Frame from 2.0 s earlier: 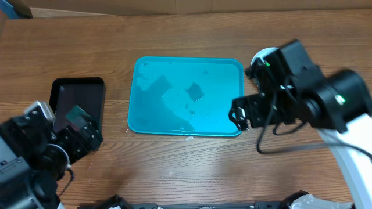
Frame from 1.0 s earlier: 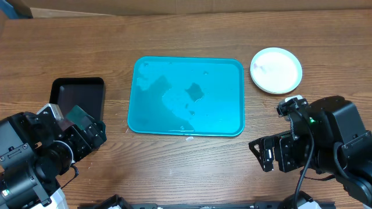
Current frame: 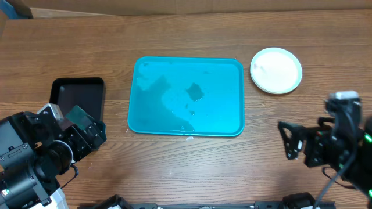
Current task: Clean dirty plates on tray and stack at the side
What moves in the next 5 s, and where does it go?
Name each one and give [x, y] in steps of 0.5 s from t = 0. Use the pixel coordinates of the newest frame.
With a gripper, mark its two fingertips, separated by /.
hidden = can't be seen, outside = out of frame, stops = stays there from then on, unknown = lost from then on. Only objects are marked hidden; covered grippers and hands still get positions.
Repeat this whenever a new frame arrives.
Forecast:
robot's left gripper: [77, 145]/[104, 124] [78, 145]/[104, 124] [78, 145]/[104, 124] [78, 145]/[104, 124] [78, 145]/[104, 124] [78, 145]/[104, 124] [78, 145]/[104, 124] [78, 145]/[104, 124] [81, 150]/[109, 131] [106, 129]/[139, 132] [114, 120]/[145, 127]
robot's right gripper: [280, 124]/[318, 118] [270, 124]/[304, 116] [259, 126]/[290, 114] [257, 124]/[287, 111] [261, 121]/[292, 111] [270, 118]/[301, 115] stops

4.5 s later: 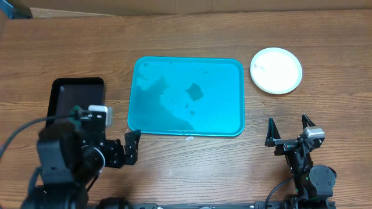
robot's left gripper: [106, 129]/[139, 132] [114, 120]/[145, 127] [110, 118]/[142, 122] [98, 120]/[129, 117] [95, 125]/[126, 121] stops

